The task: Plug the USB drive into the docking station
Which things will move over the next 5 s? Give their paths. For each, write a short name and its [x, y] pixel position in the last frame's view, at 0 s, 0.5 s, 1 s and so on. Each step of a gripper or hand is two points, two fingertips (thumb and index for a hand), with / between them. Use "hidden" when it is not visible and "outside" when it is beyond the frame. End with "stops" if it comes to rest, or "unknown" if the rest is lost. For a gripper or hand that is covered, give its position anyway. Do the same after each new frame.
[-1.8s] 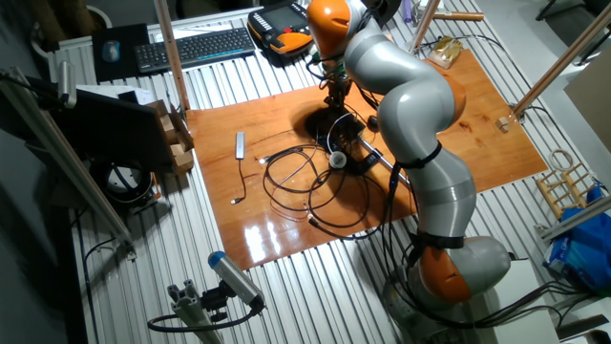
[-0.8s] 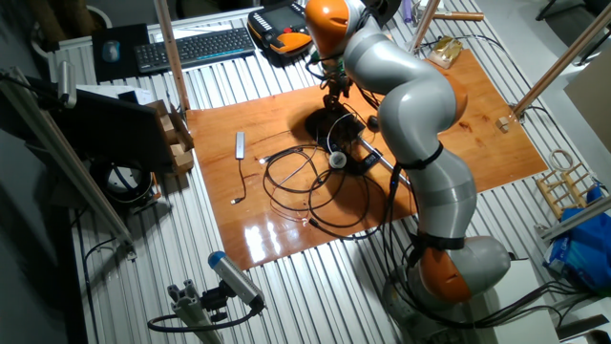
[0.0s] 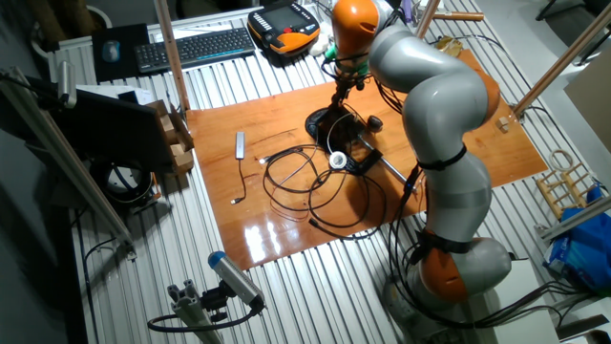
human hand: outside outside outside outside outside outside outside outside outside [232, 3]/[225, 8] [203, 8]/[198, 16]
gripper: [344, 97]/[338, 106] [343, 100]/[339, 106] [342, 103]/[341, 105] [342, 103]/[341, 105] [342, 104]/[340, 105] [342, 101]/[340, 104] [344, 94]/[338, 103] [337, 92]/[336, 94] [332, 90]/[332, 90] stops

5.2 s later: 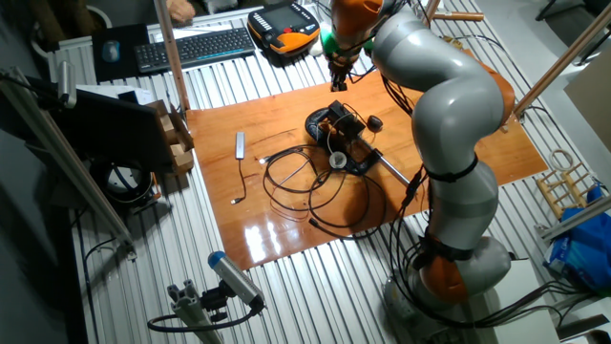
human hand: [193, 11]/[189, 20] [191, 14]/[187, 22] [192, 14]/[188, 23] [192, 15]/[188, 23] [193, 15]/[188, 23] [193, 15]/[188, 23] [193, 15]/[188, 23] [193, 15]/[188, 23] [199, 15]/[196, 23] [207, 15]/[204, 24] [219, 18]/[216, 30]
gripper: [334, 89]/[334, 89] [336, 99]/[336, 99] [336, 100]/[336, 100] [336, 100]/[336, 100] [336, 104]/[336, 104] [347, 114]/[347, 114] stops

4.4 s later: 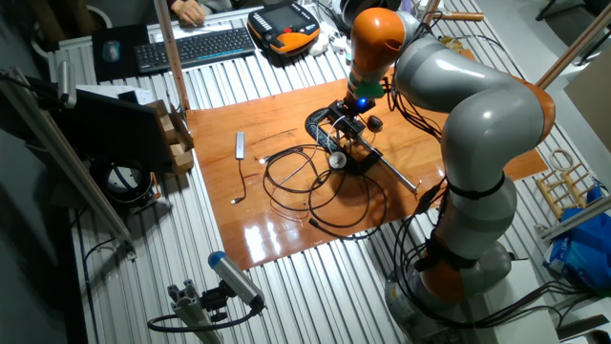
human hand: [204, 14]/[201, 23] [217, 18]/[214, 28] [229, 21]/[226, 34] [237, 23]/[234, 37] stops

